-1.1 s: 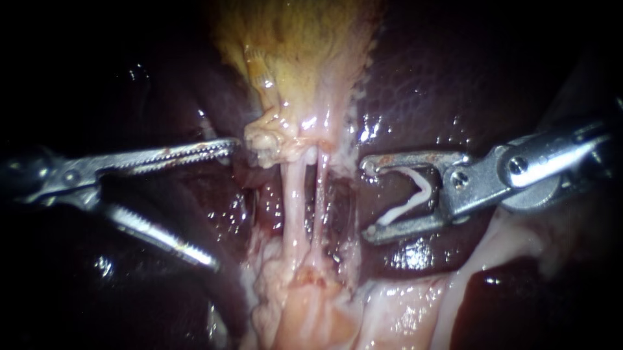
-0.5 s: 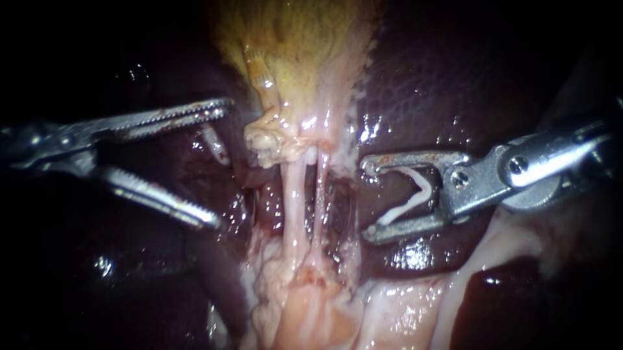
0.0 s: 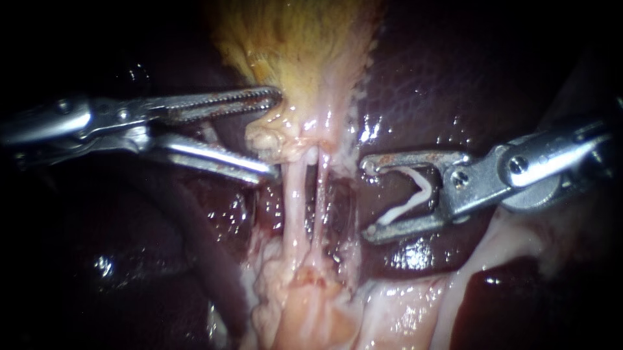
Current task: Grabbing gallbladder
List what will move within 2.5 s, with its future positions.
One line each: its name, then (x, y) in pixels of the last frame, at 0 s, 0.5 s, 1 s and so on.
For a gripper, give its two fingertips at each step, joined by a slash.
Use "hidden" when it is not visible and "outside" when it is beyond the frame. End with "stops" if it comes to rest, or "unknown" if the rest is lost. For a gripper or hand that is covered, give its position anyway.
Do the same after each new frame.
left gripper: (280, 95)/(275, 176) (279, 111)/(276, 179) (275, 123)/(273, 178) (257, 119)/(255, 158) (238, 115)/(237, 138) (224, 112)/(223, 122)

